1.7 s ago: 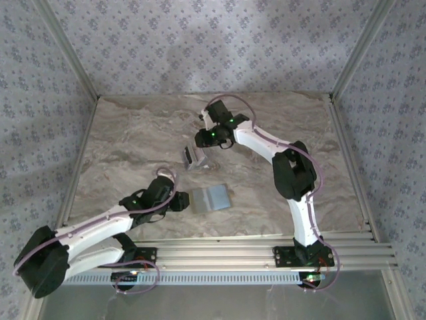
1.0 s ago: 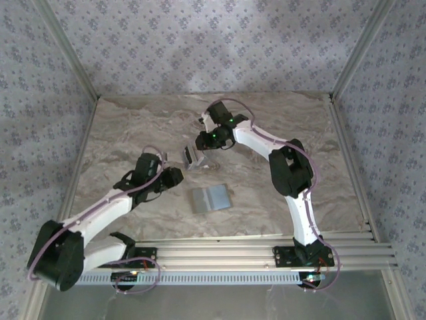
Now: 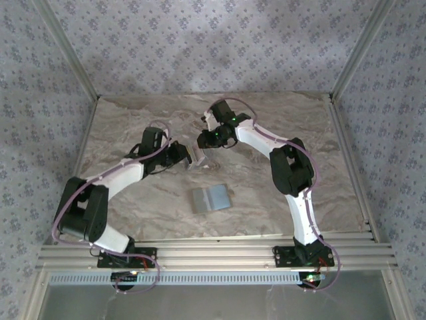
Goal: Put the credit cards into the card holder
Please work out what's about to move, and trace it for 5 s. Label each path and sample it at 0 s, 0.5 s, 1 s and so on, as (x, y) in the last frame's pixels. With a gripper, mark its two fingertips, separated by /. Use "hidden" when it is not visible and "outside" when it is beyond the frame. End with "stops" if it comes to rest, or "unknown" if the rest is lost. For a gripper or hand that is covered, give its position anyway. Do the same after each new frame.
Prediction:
clear plastic card stand: (196, 156) (196, 156) (197, 156) (199, 156) (201, 155) (202, 155) (205, 152) stops
yellow credit card: (200, 151) (201, 150) (203, 148) (206, 146) (209, 144) (211, 143) (214, 142) (216, 141) (217, 139) (220, 136) (223, 133)
orange-gold credit card: (197, 153) (197, 153) (198, 153) (200, 153) (203, 153) (204, 152) (207, 149) (208, 148) stops
robot's left gripper: (187, 153)/(188, 152) (195, 152)/(195, 152) (198, 148)/(199, 147) (204, 146)/(204, 146) (208, 145)/(208, 145) (209, 145)/(209, 144) (213, 143)/(213, 143) (213, 143)/(214, 142) (214, 143)/(215, 142) (208, 149)/(211, 148) (199, 155)/(202, 154)
robot's right gripper: (199, 146)/(204, 146) (201, 145)/(202, 145) (203, 144)/(203, 144) (210, 143)/(210, 143) (212, 141)/(212, 141) (213, 140)/(214, 140) (216, 142)/(216, 142) (218, 138)/(219, 138) (219, 139)/(220, 139) (218, 137)/(219, 137) (220, 134)/(221, 134)

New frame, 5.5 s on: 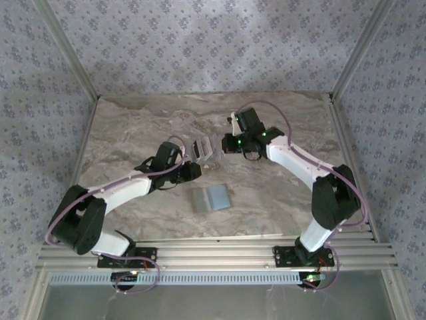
yellow credit card: (226, 146) (216, 187) (217, 195) (216, 196) (214, 198) (214, 199) (217, 199) stops
robot's left gripper: (197, 173)/(201, 172) (197, 188)/(202, 188) (193, 197)/(198, 197) (194, 196)/(199, 196) (195, 195)/(199, 195) (195, 195)/(200, 195) (195, 196)/(199, 196) (189, 198)/(194, 198) (191, 197)/(194, 197) (191, 194)/(195, 194) (191, 193)/(195, 193)
robot's right gripper: (223, 146)/(223, 146) (214, 182)/(214, 182) (216, 189)/(216, 189) (215, 193)/(216, 193) (214, 195)/(217, 194) (213, 196)/(216, 196) (222, 194)/(222, 194) (218, 195)/(219, 195) (218, 198)/(218, 198) stops

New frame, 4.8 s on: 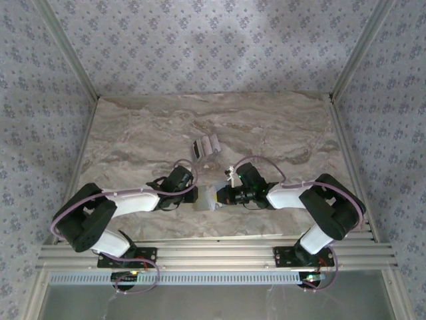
yellow credit card: (219, 197) (219, 198) (219, 199) (219, 199) (220, 198) (221, 197) (222, 198) (225, 199) (227, 205) (226, 205) (224, 197)
robot's left gripper: (191, 193)/(195, 193) (191, 194)/(194, 194) (191, 193)/(195, 193) (191, 193)/(194, 193) (182, 199)/(188, 199) (192, 197)/(199, 197) (200, 192)/(206, 192) stops
robot's right gripper: (215, 198)/(216, 198) (214, 197)/(215, 197) (217, 201)/(217, 201) (216, 201)/(217, 201) (217, 200)/(217, 200) (219, 198)/(220, 198) (221, 199)/(221, 199) (223, 200)/(223, 201) (224, 206)/(225, 206) (223, 206)/(224, 206) (220, 197)/(221, 197)

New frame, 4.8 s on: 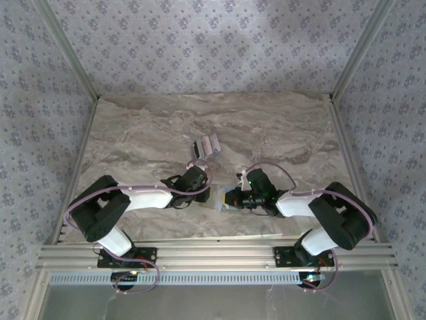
yellow credit card: (225, 198) (222, 195) (220, 193) (215, 196) hidden hidden hidden hidden hidden hidden hidden
robot's left gripper: (201, 191)/(207, 192) (201, 191)/(206, 192) (201, 192)/(206, 192) (201, 191)/(206, 192) (198, 195)/(204, 195) (199, 196)/(202, 196) (199, 196)/(202, 196) (198, 196)/(201, 196) (199, 195)/(201, 195) (197, 200)/(201, 200) (204, 200)/(208, 200)
robot's right gripper: (223, 200)/(224, 200) (219, 195)/(220, 196) (219, 193)/(219, 193) (214, 195)/(216, 195) (216, 198)/(223, 198) (222, 199)/(225, 199) (219, 199)/(220, 199) (214, 201)/(221, 200) (224, 197)/(235, 195) (231, 189)/(239, 187) (232, 190)/(240, 188)

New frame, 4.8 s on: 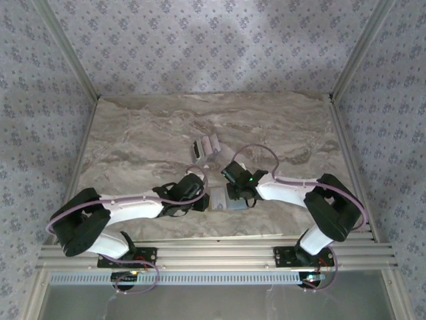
robot's left gripper: (204, 200)/(207, 200) (205, 202)/(209, 202) (206, 202)/(210, 203) (207, 202)/(210, 202) (206, 202)/(210, 202) (206, 202)/(210, 202) (195, 202)/(200, 203) (179, 187)/(188, 186) (182, 169)/(191, 166) (184, 167)/(193, 164) (186, 164)/(193, 161)
robot's right gripper: (233, 191)/(241, 189) (233, 189)/(235, 188) (230, 191)/(230, 191) (218, 195)/(220, 194) (212, 194)/(223, 192) (206, 192)/(216, 191) (218, 184)/(225, 183) (215, 149)/(226, 149) (210, 143)/(219, 144) (206, 144)/(213, 144) (209, 144)/(217, 144)

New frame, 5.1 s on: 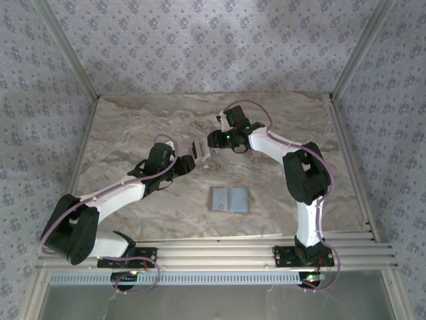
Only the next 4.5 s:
robot's right gripper: (209, 143)/(218, 143) (208, 144)/(217, 144) (204, 145)/(211, 145) (202, 146)/(209, 146) (201, 147)/(207, 147) (200, 146)/(205, 146) (201, 146)/(205, 146) (202, 147)/(205, 147) stops

